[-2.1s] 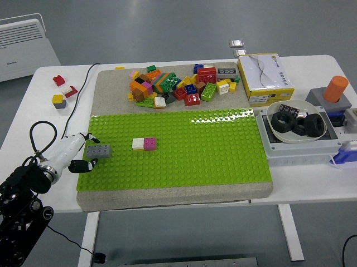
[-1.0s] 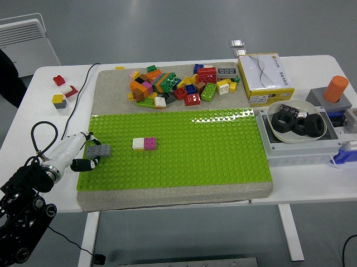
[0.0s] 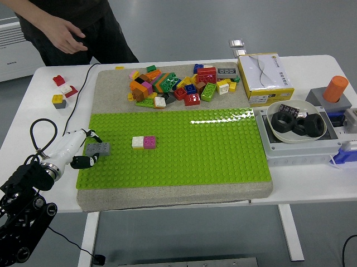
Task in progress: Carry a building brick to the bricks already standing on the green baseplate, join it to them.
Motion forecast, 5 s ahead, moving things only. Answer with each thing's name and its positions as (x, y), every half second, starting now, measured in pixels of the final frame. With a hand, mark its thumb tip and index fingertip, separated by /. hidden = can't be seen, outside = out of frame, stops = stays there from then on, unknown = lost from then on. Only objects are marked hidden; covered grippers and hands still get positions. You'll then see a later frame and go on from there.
orange, pink, black and brown brick stack: (141, 87) (138, 86) (104, 77) (75, 70) (115, 84) (123, 87) stops
small brown brick: (144, 78) (143, 76) (112, 67) (83, 63) (117, 75) (124, 78) stops
white and black robot hand: (98, 154)/(102, 142) (99, 154)/(102, 145) (97, 147)/(101, 141) (93, 139)/(99, 134) (91, 145)/(97, 141) (75, 135)/(81, 128) (64, 126)/(69, 118) (68, 127)/(73, 119) (80, 136)/(85, 125) (97, 151)/(99, 129) (105, 156)/(102, 127)
human hand on the left: (85, 37)/(87, 49) (143, 72)/(127, 92) (112, 70)/(97, 85) (81, 66)/(67, 80) (120, 77)/(107, 94) (105, 130)/(99, 145) (96, 142)/(95, 155) (97, 128)/(92, 142) (101, 88)/(87, 104) (126, 78)/(111, 98) (131, 76)/(114, 95)

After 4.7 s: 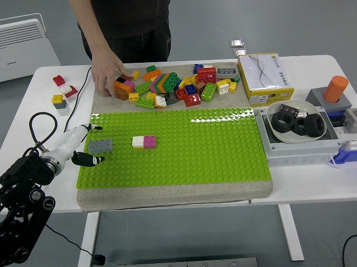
gray 2x4 brick: (101, 146) (101, 146) (101, 146) (100, 147) (103, 147) (111, 145) (116, 144) (120, 144) stops
orange, pink, black and brown brick stack: (123, 87) (123, 87) (123, 86) (102, 41) (114, 73) (118, 83) stops
small brown brick: (124, 78) (124, 78) (122, 77) (108, 33) (130, 27) (112, 33) (98, 94) (89, 154) stops
white and black robot hand: (104, 159)/(102, 129) (106, 154)/(102, 126) (104, 157)/(100, 136) (106, 154)/(103, 140) (107, 153)/(105, 141) (116, 151)/(113, 139) (120, 150)/(119, 137) (123, 150)/(122, 137) stops
human hand on the left: (132, 76)/(115, 97) (131, 75)/(113, 95) (129, 78)/(114, 93) (100, 35)/(96, 55) (115, 66)/(111, 81) (108, 36)/(107, 51) (95, 86)/(95, 100) (75, 124)/(75, 135) (52, 59)/(48, 64) outside outside
human hand on the right: outside outside outside (97, 21)/(110, 31) (124, 22)/(133, 34) (113, 27)/(115, 42) (143, 24)/(144, 31) (172, 24)/(175, 24) (156, 38)/(162, 39) outside outside

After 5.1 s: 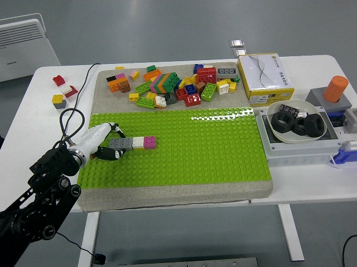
white and black robot hand: (124, 150)/(124, 138) (124, 147)/(127, 135) (124, 150)/(127, 137) (127, 155)/(129, 129) (129, 157)/(127, 124) (133, 146)/(121, 131) (135, 143)/(121, 136) (136, 146)/(121, 140) (135, 149)/(122, 142) stops

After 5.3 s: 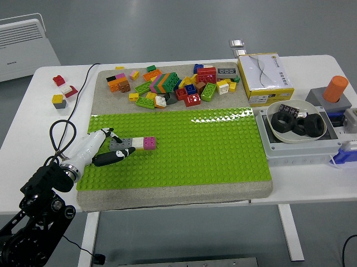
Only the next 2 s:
white and black robot hand: (135, 149)/(122, 142) (130, 140)/(117, 133) (127, 129)/(118, 115) (129, 130)/(121, 114) (129, 130)/(122, 115)

